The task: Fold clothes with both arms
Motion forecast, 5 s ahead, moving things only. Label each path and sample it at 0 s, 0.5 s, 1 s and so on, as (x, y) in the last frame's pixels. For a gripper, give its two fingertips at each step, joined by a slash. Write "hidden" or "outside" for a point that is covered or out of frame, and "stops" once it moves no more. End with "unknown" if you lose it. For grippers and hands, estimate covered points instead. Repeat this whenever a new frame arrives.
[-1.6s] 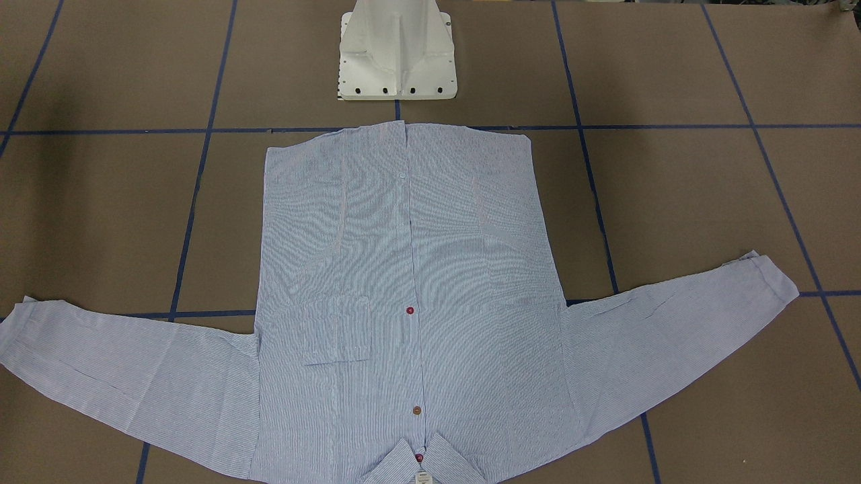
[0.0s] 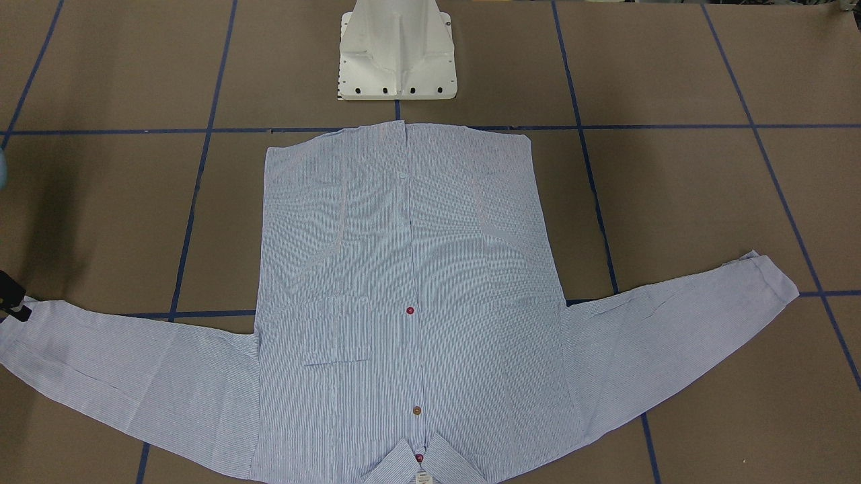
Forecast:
light blue striped shirt: (406, 323) (406, 323) (406, 323) (405, 321) (417, 321) (430, 320) (439, 319) (445, 318) (451, 317) stops
robot's right gripper: (28, 317)/outside (36, 308)/(3, 312) (44, 307)/(14, 311) (37, 311)/(34, 311) (58, 325)/(56, 325) (148, 352)/(146, 352) (324, 341)/(321, 341) (423, 327)/(421, 327) (461, 309)/(458, 309) (506, 298)/(481, 300) (517, 308)/(462, 311)

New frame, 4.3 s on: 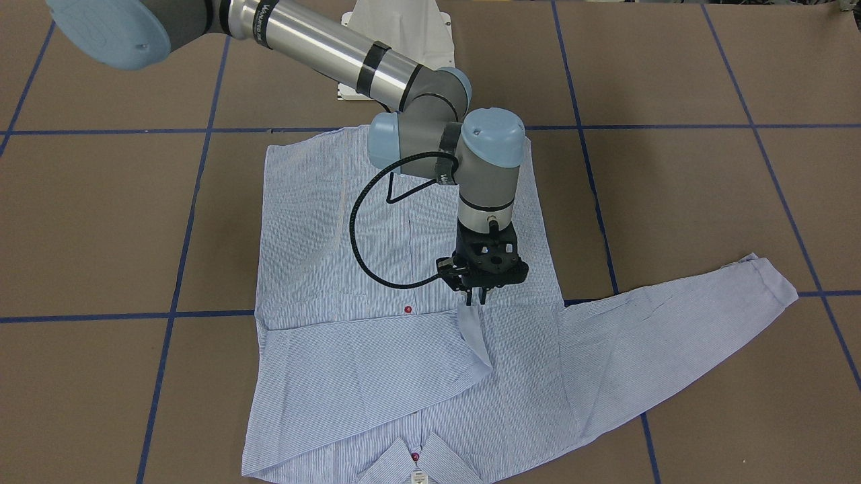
robot's left gripper: outside outside outside outside outside outside/(842, 213) (846, 250)/(797, 239) (823, 256)/(778, 248) (790, 265)/(749, 257) (775, 266)/(735, 259) (770, 267)/(737, 262)
robot's right gripper: (478, 302)/(472, 302) (526, 296)/(477, 300) (479, 322)/(420, 325) (355, 328)/(291, 340) (169, 298)/(99, 320) (35, 234)/outside outside stops

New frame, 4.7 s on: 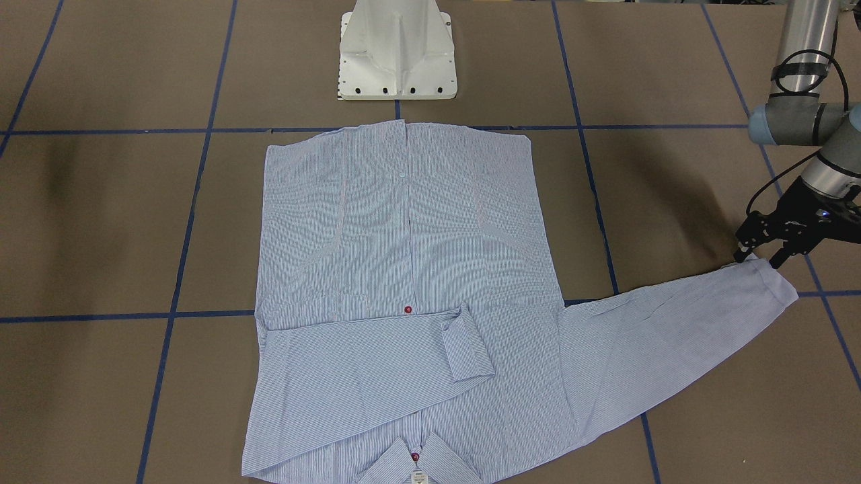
light blue striped shirt: (455, 316) (455, 316) (455, 315) (454, 315) (448, 315) (440, 314) (426, 312) (414, 310) stops
robot's left gripper: (772, 267)/(736, 260) (768, 267)/(737, 262) (757, 267)/(741, 264) (734, 254)/(731, 253) (714, 258)/(710, 257) (636, 277)/(632, 277) (495, 273)/(492, 273) (416, 281)/(412, 282) (375, 268)/(370, 269) (360, 242)/(317, 250) (372, 253)/(322, 260)

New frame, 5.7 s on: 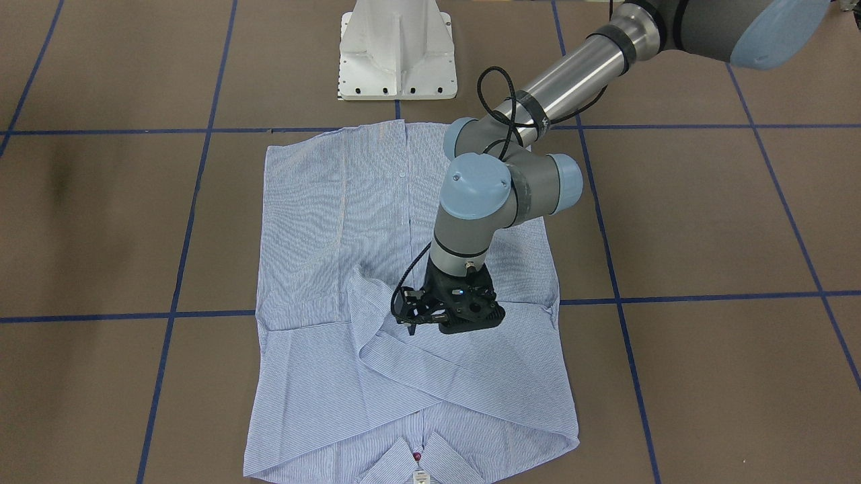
robot's left gripper: (458, 322)/(409, 328) (459, 316)/(411, 320) (420, 291)/(372, 292) (367, 270)/(315, 269) (354, 259)/(302, 257) (390, 233)/(339, 231) (444, 194)/(395, 188) (509, 141)/(462, 131) (536, 126)/(492, 120) (546, 137)/(505, 135) (547, 147)/(509, 146)
robot's right gripper: outside outside outside outside outside (9, 199)/outside (108, 178)/(50, 187) (212, 135)/(163, 139) (256, 114)/(210, 116) stops

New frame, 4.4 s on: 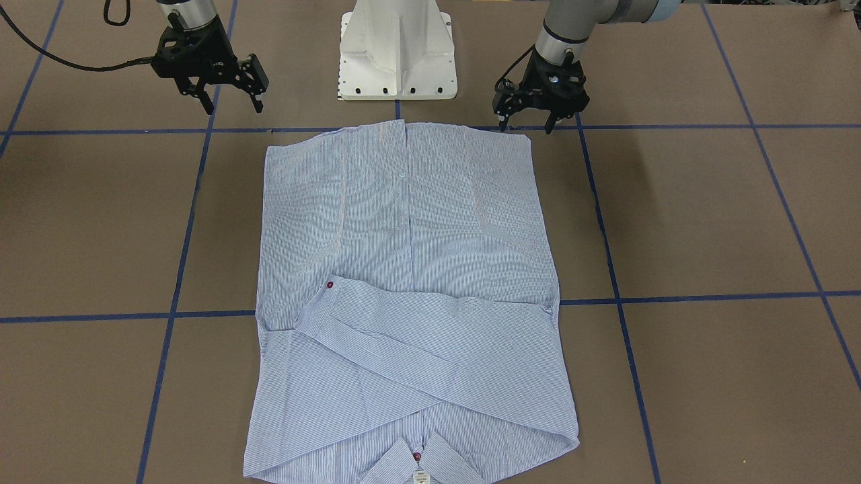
robot's left gripper: (545, 133)/(503, 131) (548, 146)/(508, 145) (540, 149)/(512, 148) (536, 147)/(513, 146) (535, 148)/(515, 148) (534, 148)/(515, 147) (528, 142)/(515, 142) (521, 140)/(521, 140) (528, 127)/(528, 127) (527, 118)/(527, 118) (525, 117)/(525, 117)
robot's right gripper: (259, 112)/(214, 114) (259, 113)/(214, 114) (259, 113)/(213, 115) (258, 114)/(213, 115) (258, 114)/(213, 115) (256, 114)/(211, 115) (256, 114)/(211, 115) (256, 114)/(211, 115) (256, 115)/(211, 116) (258, 118)/(214, 117) (269, 128)/(243, 128)

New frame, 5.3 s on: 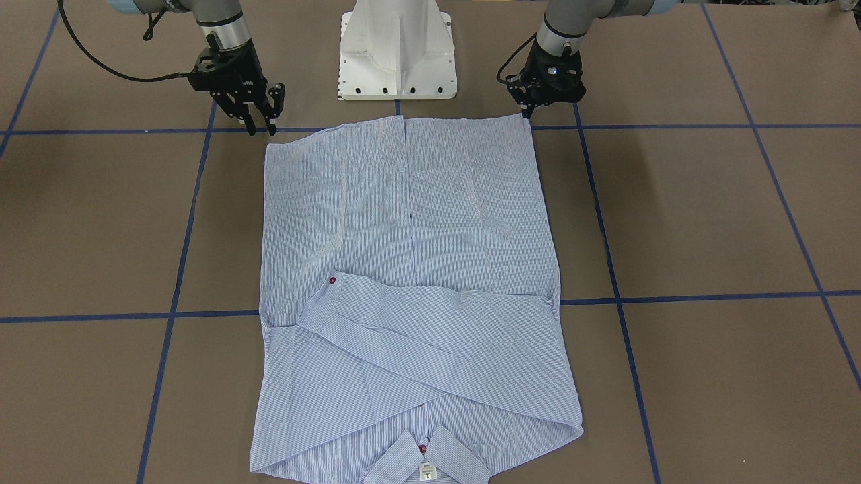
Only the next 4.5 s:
light blue striped shirt: (413, 301) (413, 301) (413, 301) (413, 301) (413, 301) (413, 301) (410, 288) (401, 245) (393, 205) (397, 223)
robot's left gripper: (525, 117)/(525, 117) (525, 117)/(525, 117) (525, 117)/(525, 117) (525, 117)/(525, 117) (525, 117)/(525, 117) (525, 117)/(525, 117) (522, 116)/(522, 116) (514, 87)/(514, 87) (513, 22)/(513, 22) (519, 83)/(519, 83)
robot's right gripper: (274, 135)/(255, 135) (274, 141)/(259, 141) (275, 143)/(262, 143) (275, 144)/(263, 144) (277, 146)/(266, 146) (279, 146)/(272, 147) (275, 146)/(275, 146) (270, 95)/(270, 95) (246, 27)/(246, 27) (265, 91)/(265, 91)

